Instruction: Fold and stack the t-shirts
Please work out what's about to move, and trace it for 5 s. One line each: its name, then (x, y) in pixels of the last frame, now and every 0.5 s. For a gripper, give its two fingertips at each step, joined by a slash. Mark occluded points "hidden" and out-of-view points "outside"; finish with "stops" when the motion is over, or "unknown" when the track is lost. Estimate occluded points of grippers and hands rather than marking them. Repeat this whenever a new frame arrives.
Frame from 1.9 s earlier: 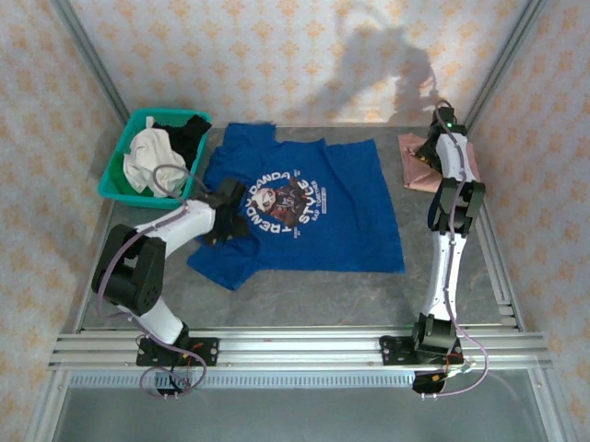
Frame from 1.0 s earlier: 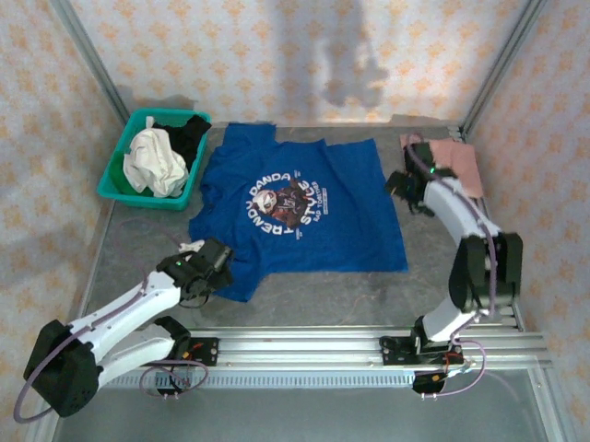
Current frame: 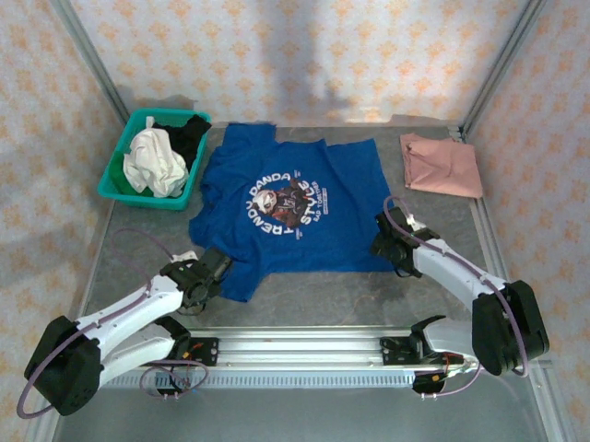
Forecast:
blue panda-print t-shirt: (293, 208) (293, 208) (293, 208) (293, 206) (293, 207) (293, 206) (294, 196) (294, 189) stops
robot's left gripper: (152, 260)/(169, 259) (158, 256)/(167, 256) (159, 247)/(159, 247) (144, 234)/(144, 234) (173, 228)/(173, 228) (163, 225)/(163, 225) (171, 185)/(171, 185) (180, 161)/(180, 161) (189, 143)/(189, 143) (177, 146)/(177, 146) (174, 144)/(174, 145)
robot's right gripper: (378, 252)/(411, 261) (374, 256)/(405, 266) (373, 258)/(395, 266) (389, 247)/(389, 247) (384, 263)/(404, 272) (395, 264)/(395, 264) (390, 224)/(390, 224) (385, 201)/(385, 201) (385, 194)/(385, 194) (386, 191)/(386, 191) (385, 189)/(385, 189)

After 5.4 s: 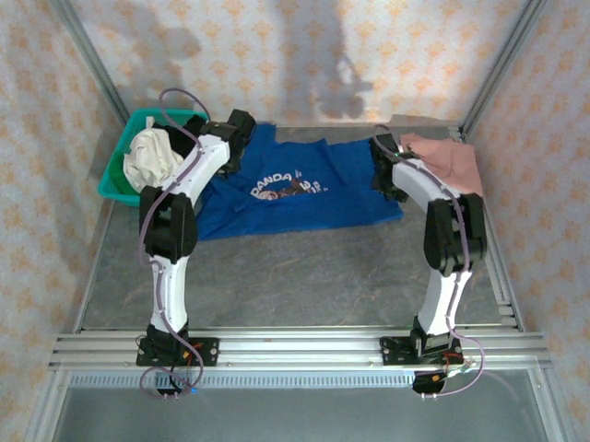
blue panda-print t-shirt: (292, 184) (296, 186) (302, 190) (304, 194) (306, 197) stops
robot's left gripper: (167, 137)/(178, 147) (173, 192)/(184, 200) (164, 205)/(171, 210) (152, 210)/(157, 213) (160, 200)/(173, 204) (208, 202)/(217, 204) (216, 188)/(217, 188) (217, 158)/(227, 165) (201, 160)/(217, 169) (225, 166)/(227, 168) (232, 164)/(234, 166)
robot's right gripper: (380, 188)/(398, 192) (364, 217)/(379, 220) (383, 225)/(396, 229) (386, 222)/(400, 227) (390, 236)/(403, 242) (390, 238)/(403, 243) (390, 238)/(403, 244) (391, 238)/(404, 243) (372, 213)/(387, 217) (374, 220)/(388, 224) (377, 223)/(391, 227)

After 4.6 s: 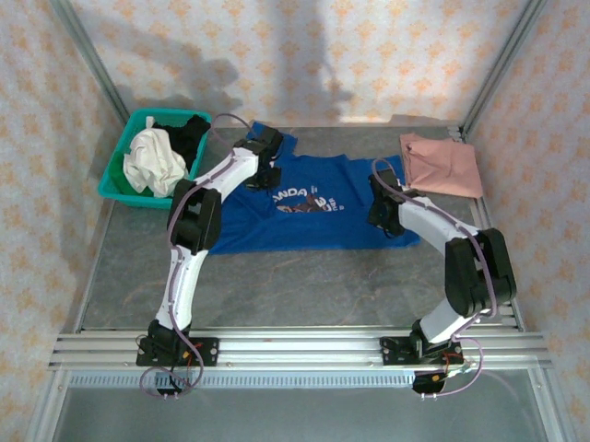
blue panda-print t-shirt: (307, 198) (308, 198) (304, 205) (299, 211) (296, 216) stops
robot's left gripper: (228, 165)/(228, 165) (230, 160)/(238, 169) (200, 158)/(220, 170) (173, 218)/(191, 222) (155, 230)/(179, 233) (188, 129)/(209, 135) (197, 136)/(213, 139) (198, 138)/(202, 138) (199, 135)/(199, 135) (193, 121)/(193, 121) (194, 128)/(194, 128)
robot's right gripper: (375, 220)/(389, 224) (377, 223)/(392, 227) (376, 224)/(390, 227) (390, 244)/(403, 251) (391, 235)/(405, 244) (380, 170)/(400, 178) (372, 163)/(392, 168) (374, 171)/(386, 174) (384, 168)/(384, 168) (384, 162)/(388, 162) (380, 169)/(394, 171)

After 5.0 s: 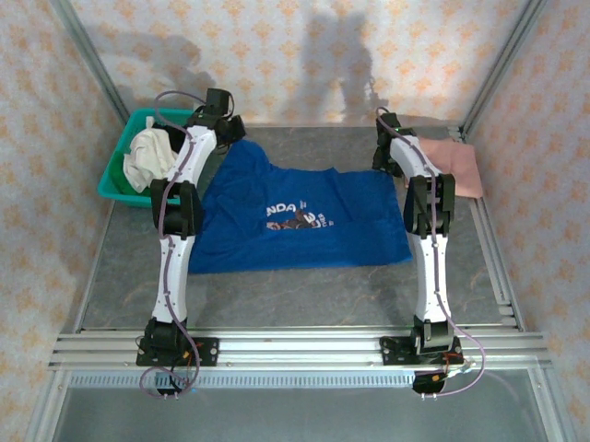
blue panda-print t-shirt: (295, 215) (295, 215) (294, 214) (297, 229) (298, 234) (298, 234) (298, 234) (305, 235) stops
robot's left gripper: (194, 128)/(194, 128) (190, 122)/(190, 122) (177, 133)/(177, 133) (145, 199)/(145, 199) (153, 229)/(153, 229) (150, 237)/(157, 237) (155, 218)/(175, 220) (186, 222)/(193, 224) (208, 189)/(220, 194) (213, 192)/(213, 192) (208, 187)/(216, 192)
robot's right gripper: (380, 169)/(394, 171) (388, 168)/(388, 168) (396, 164)/(396, 164) (399, 185)/(399, 185) (400, 201)/(400, 201) (402, 207)/(412, 210) (376, 205)/(387, 208) (388, 207)/(399, 212) stops

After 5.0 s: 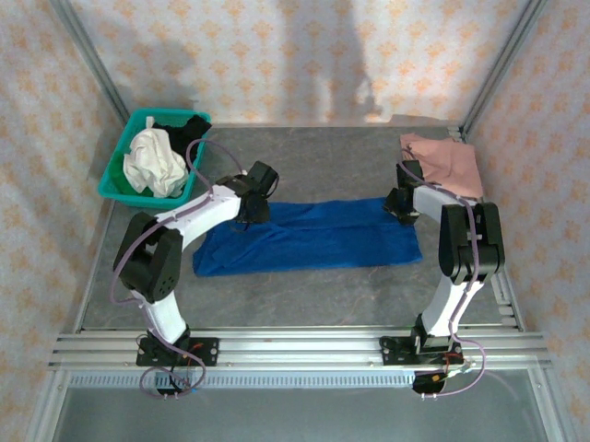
robot's left gripper: (208, 187)/(216, 192) (210, 190)/(219, 196) (216, 191)/(223, 195) (217, 191)/(217, 191) (212, 197)/(218, 200) (217, 194)/(223, 197) (217, 192)/(218, 192) (224, 207)/(224, 207) (236, 215)/(248, 219) (187, 210)/(202, 215) (204, 238)/(208, 239)
robot's right gripper: (388, 209)/(399, 214) (388, 210)/(399, 215) (388, 210)/(399, 215) (388, 210)/(399, 215) (387, 210)/(399, 215) (387, 210)/(399, 215) (387, 210)/(399, 215) (387, 211)/(398, 217) (381, 213)/(393, 217) (343, 219)/(356, 221) (352, 221)/(365, 223)

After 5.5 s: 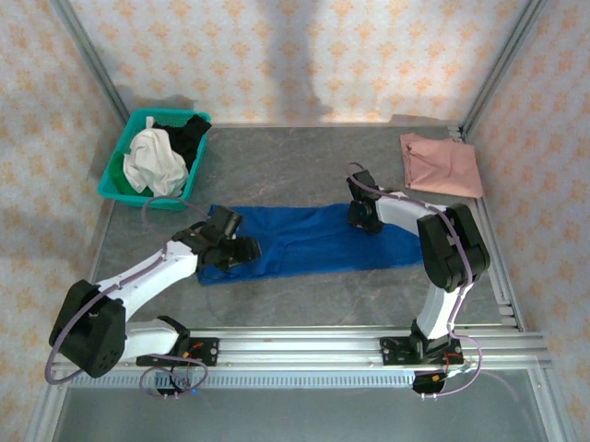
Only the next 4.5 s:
blue panda-print t-shirt: (310, 240) (316, 238) (322, 236) (324, 236) (323, 236) (318, 235) (315, 234) (311, 234) stops
robot's left gripper: (192, 232)/(212, 234) (179, 224)/(196, 227) (174, 213)/(189, 216) (220, 225)/(226, 227) (225, 220)/(234, 222) (202, 212)/(212, 214) (194, 210)/(205, 212) (190, 211)/(200, 213) (182, 205)/(198, 209) (170, 223)/(183, 226)
robot's right gripper: (353, 221)/(366, 223) (356, 222)/(369, 224) (368, 223)/(380, 226) (354, 226)/(368, 229) (297, 248)/(307, 249) (281, 249)/(291, 250) (283, 248)/(285, 248) (292, 244)/(292, 244) (309, 226)/(322, 226) (373, 214)/(385, 217)

